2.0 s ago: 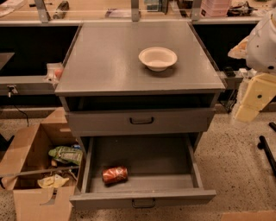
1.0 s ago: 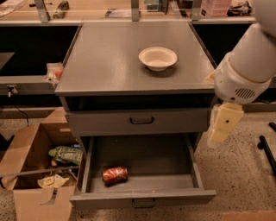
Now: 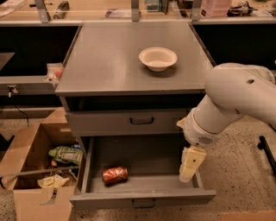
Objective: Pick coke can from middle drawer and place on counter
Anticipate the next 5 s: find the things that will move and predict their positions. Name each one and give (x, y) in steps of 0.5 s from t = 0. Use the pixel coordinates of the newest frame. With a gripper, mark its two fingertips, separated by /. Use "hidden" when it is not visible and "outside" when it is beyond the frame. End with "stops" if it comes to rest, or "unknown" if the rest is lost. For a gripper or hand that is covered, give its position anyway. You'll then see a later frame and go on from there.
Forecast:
robot gripper with yellow fingers: (184, 180)/(177, 124) (177, 183)/(169, 129) (165, 190)/(155, 140) (153, 191)/(144, 145) (143, 189)/(135, 146) (140, 188)/(134, 146) (137, 187)/(132, 146) (132, 183)/(130, 144) (125, 182)/(128, 144) (123, 183)/(126, 147) (121, 185)/(124, 149)

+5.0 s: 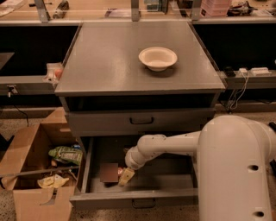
red coke can: (115, 175) (114, 174) (114, 173) (114, 173) (116, 174) (122, 172) (121, 171) (119, 167) (120, 164) (122, 157) (128, 143)
robot gripper with yellow fingers: (121, 185)/(124, 149) (119, 182)/(122, 156) (118, 178)/(120, 162) (119, 179)/(121, 163) (122, 180)/(123, 163) (128, 180)/(129, 162) (127, 178)/(128, 161) (126, 175)/(127, 155) (125, 172)/(127, 151) (127, 166)/(129, 144) (134, 152)/(136, 129)

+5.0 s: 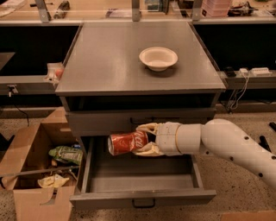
red coke can: (128, 143) (131, 137) (149, 116) (166, 99) (169, 91) (173, 84) (175, 76) (174, 73) (173, 71) (172, 69) (172, 68)
white paper bowl: (158, 59) (158, 59) (158, 59) (158, 59) (158, 59) (158, 59) (158, 59) (158, 58) (157, 54) stops
robot gripper with yellow fingers: (134, 152)/(136, 129) (136, 147)/(140, 124) (153, 128)/(160, 105) (168, 111)/(178, 89) (171, 103)/(182, 83) (174, 95)/(185, 76) (176, 88)/(187, 69) (175, 83)/(186, 65) (174, 81)/(184, 64) (173, 79)/(184, 62) (173, 78)/(184, 62)

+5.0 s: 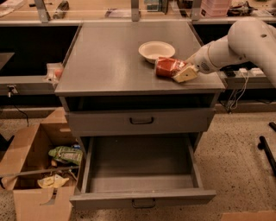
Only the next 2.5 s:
red coke can: (172, 68) (174, 63) (175, 60) (176, 60) (177, 63) (179, 63)
robot gripper with yellow fingers: (173, 78)/(184, 62) (176, 74)/(187, 58) (176, 71)/(187, 55) (178, 71)/(189, 52) (176, 75)/(194, 47) (175, 78)/(198, 42)

